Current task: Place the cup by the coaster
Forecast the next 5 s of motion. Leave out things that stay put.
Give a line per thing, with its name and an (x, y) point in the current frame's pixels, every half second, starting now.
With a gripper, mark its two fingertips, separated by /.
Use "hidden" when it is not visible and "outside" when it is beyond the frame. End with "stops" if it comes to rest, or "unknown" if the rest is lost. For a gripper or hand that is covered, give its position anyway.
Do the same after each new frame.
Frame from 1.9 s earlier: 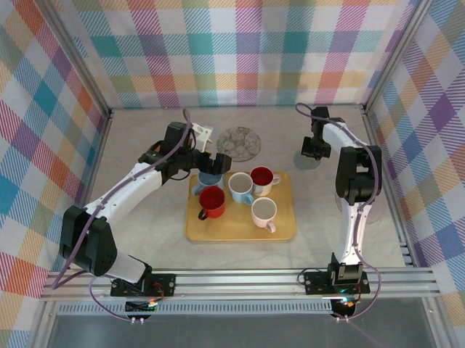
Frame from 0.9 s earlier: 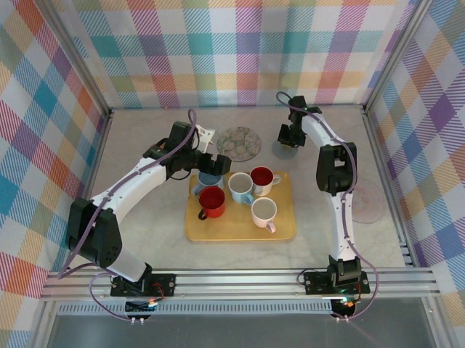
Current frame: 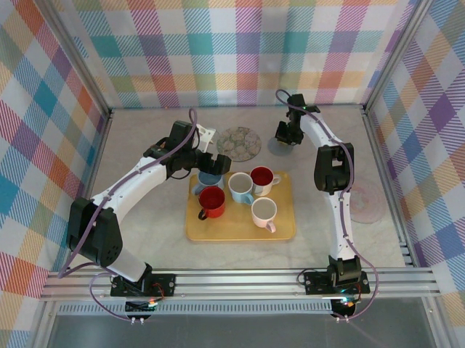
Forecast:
robot's left gripper: (209, 157)/(229, 164) (206, 156)/(227, 163) (205, 143)/(227, 151) (208, 139)/(229, 151) (227, 150)/(246, 165) (240, 165)/(256, 180) (240, 169)/(257, 185) stops
robot's right gripper: (280, 142)/(281, 142) (280, 142)/(282, 143) (283, 120)/(291, 122) (294, 126)/(317, 130) (311, 164)/(339, 169) (321, 193)/(348, 203) (323, 196)/(346, 207) (333, 196)/(353, 208) (336, 195)/(353, 205) (340, 197)/(351, 203) (339, 193)/(340, 194)

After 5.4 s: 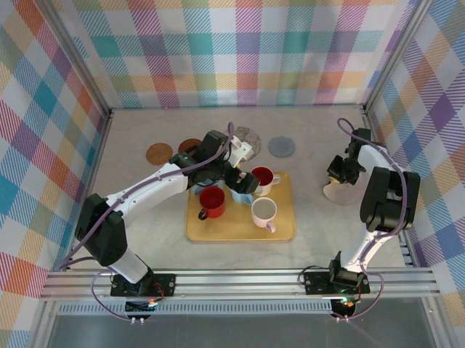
pink round coaster: (346, 185) (337, 167) (330, 158) (324, 151) (322, 148) stops
robot's left gripper: (240, 168)/(258, 183) (239, 164)/(257, 179) (239, 160)/(258, 174) (239, 162)/(258, 175) (239, 162)/(258, 174) (239, 161)/(259, 173) (240, 159)/(260, 171) (240, 157)/(260, 170) (238, 154)/(259, 167) (221, 145)/(244, 159) (194, 160)/(221, 170)
robot's right gripper: (332, 178)/(332, 178) (325, 161)/(325, 161) (318, 151)/(319, 152) (312, 144)/(312, 145) (309, 142)/(310, 143) (307, 141)/(311, 144) (303, 135)/(313, 143) (301, 133)/(315, 143) (300, 125)/(319, 136) (285, 134)/(307, 138) (283, 157)/(304, 152)

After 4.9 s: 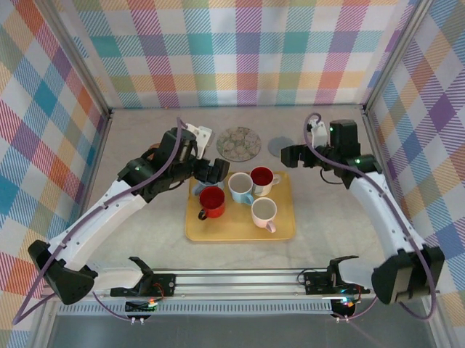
red mug with black handle: (211, 202) (211, 202) (211, 202) (211, 202) (211, 202) (211, 202) (212, 202) (212, 202) (213, 203) (213, 187) (202, 161)
robot's left gripper: (198, 153)/(224, 163) (182, 186)/(210, 193) (184, 208)/(209, 214) (192, 212)/(212, 218) (199, 213)/(213, 218) (202, 216)/(212, 220) (203, 218)/(210, 221) (204, 219)/(207, 220) (204, 220)/(207, 221) (205, 211)/(208, 212) (201, 178)/(204, 179)
robot's right gripper: (283, 153)/(305, 149) (279, 176)/(298, 166) (272, 200)/(287, 185) (264, 214)/(276, 194) (261, 213)/(273, 193) (261, 209)/(273, 189) (262, 208)/(275, 188) (261, 207)/(275, 188) (262, 206)/(276, 186) (263, 204)/(277, 183) (256, 188)/(271, 167)

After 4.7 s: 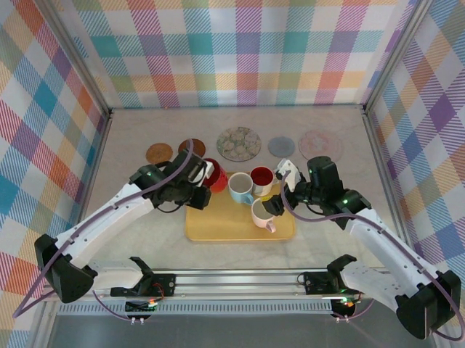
red mug with black handle: (213, 176) (194, 151) (173, 142) (162, 144) (157, 145) (155, 146) stops
robot's left gripper: (203, 197)/(206, 199) (189, 169)/(193, 170) (166, 159)/(170, 159) (161, 160)/(164, 160) (155, 160)/(158, 159) (155, 161)/(159, 160) (154, 163)/(157, 163) (155, 165)/(158, 164) (152, 164)/(160, 163) (144, 162)/(164, 161) (137, 143)/(163, 140)
robot's right gripper: (262, 199)/(276, 178) (251, 183)/(266, 162) (233, 170)/(246, 150) (221, 170)/(234, 150) (221, 171)/(234, 152) (221, 173)/(234, 155) (221, 176)/(234, 157) stops

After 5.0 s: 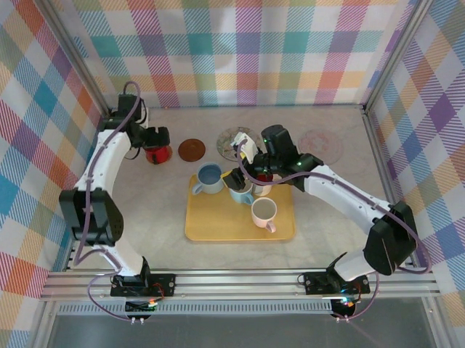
robot's left gripper: (137, 143)/(163, 140) (151, 135)/(178, 138) (169, 164)/(194, 173) (176, 184)/(199, 194) (183, 191)/(203, 202) (189, 190)/(205, 201) (192, 193)/(205, 203) (194, 191)/(205, 199) (195, 193)/(203, 199) stops
robot's right gripper: (222, 177)/(235, 157) (229, 183)/(241, 161) (236, 192)/(248, 169) (240, 197)/(253, 175) (240, 196)/(253, 174) (239, 193)/(253, 172) stops

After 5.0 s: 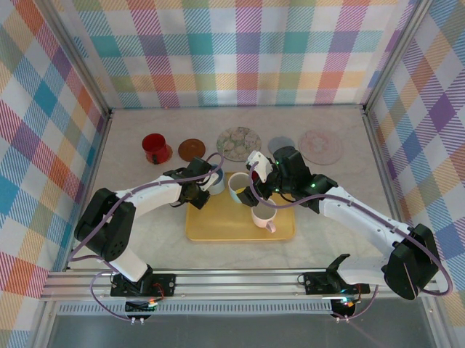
blue mug with blue interior: (210, 180) (211, 181) (210, 180) (205, 178) (200, 163) (194, 150) (189, 147) stops
robot's left gripper: (198, 194)/(203, 199) (199, 195)/(202, 198) (198, 195)/(202, 198) (193, 194)/(196, 196) (190, 180)/(194, 181) (187, 166)/(191, 167) (181, 159)/(186, 160) stops
robot's right gripper: (238, 192)/(252, 171) (238, 192)/(252, 171) (238, 192)/(252, 171) (238, 191)/(253, 170) (239, 190)/(254, 169) (237, 186)/(253, 167) (236, 183)/(253, 165) stops

